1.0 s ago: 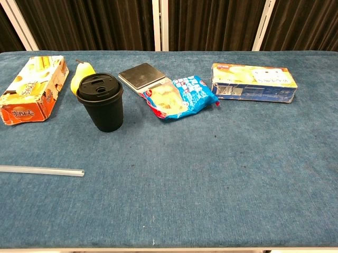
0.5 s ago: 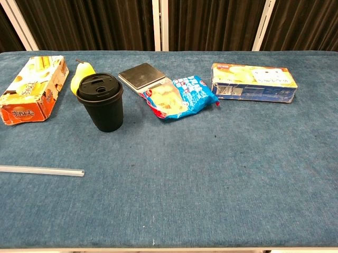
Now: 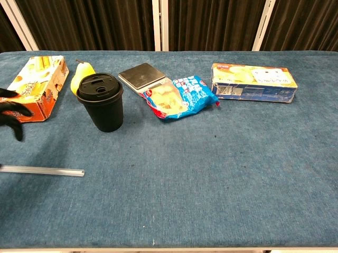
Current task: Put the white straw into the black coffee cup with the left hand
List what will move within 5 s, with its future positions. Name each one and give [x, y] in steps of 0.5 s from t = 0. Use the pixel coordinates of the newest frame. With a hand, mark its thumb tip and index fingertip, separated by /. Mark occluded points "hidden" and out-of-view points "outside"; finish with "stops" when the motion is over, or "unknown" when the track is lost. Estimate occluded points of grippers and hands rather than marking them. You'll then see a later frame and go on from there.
white translucent straw: [40, 170] [40, 170] [40, 171] [34, 158] [31, 109] [47, 39] [80, 30] [90, 38] [93, 53] [102, 77] [104, 85]
left robot hand: [1, 166]/[20, 139] [38, 178]/[51, 159] [43, 179]/[50, 166] [39, 162]/[41, 154] [34, 105]/[32, 98] [44, 18]/[40, 16] [79, 5]/[72, 1] [90, 20]/[83, 13] [94, 35]/[89, 26] [91, 47]/[94, 31] [52, 42]/[59, 21]

